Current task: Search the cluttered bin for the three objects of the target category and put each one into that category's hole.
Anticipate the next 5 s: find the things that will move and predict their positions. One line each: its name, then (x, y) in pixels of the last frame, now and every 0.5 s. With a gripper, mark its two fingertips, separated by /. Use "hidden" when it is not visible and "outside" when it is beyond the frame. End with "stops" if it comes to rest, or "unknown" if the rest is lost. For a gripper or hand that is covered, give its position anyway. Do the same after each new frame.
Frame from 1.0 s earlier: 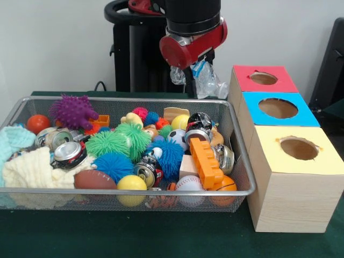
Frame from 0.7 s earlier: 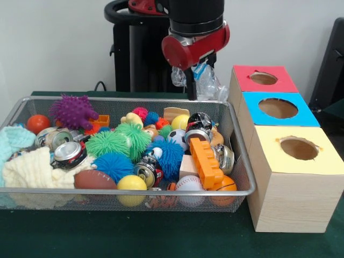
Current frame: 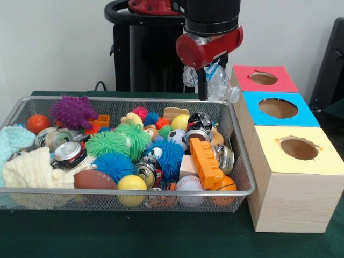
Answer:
crushed clear plastic bottle: (213, 83) (218, 86) (242, 78) (262, 76) (267, 87) (266, 93) (272, 90) (278, 88) stops
gripper: (216, 91)/(207, 97) (221, 95)/(212, 101) (244, 86)/(236, 91) (263, 81)/(257, 86) (268, 94)/(262, 99) (265, 100)/(258, 104) (273, 97)/(266, 101) (278, 95)/(271, 98) stops

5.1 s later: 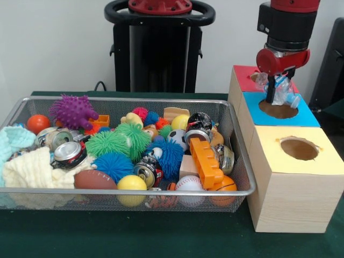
crushed clear plastic bottle: (279, 90) (279, 91) (279, 92) (279, 92) (279, 94) (279, 95) (279, 97) (277, 104) (275, 109) hidden hidden
gripper: (278, 97)/(271, 100) (278, 97)/(270, 100) (279, 98)/(271, 101) (279, 98)/(270, 101) (278, 98)/(270, 102) (278, 98)/(269, 102) (278, 99)/(263, 104) (280, 106)/(264, 111) (281, 106)/(264, 111) (276, 97)/(257, 101) (278, 85)/(257, 89)

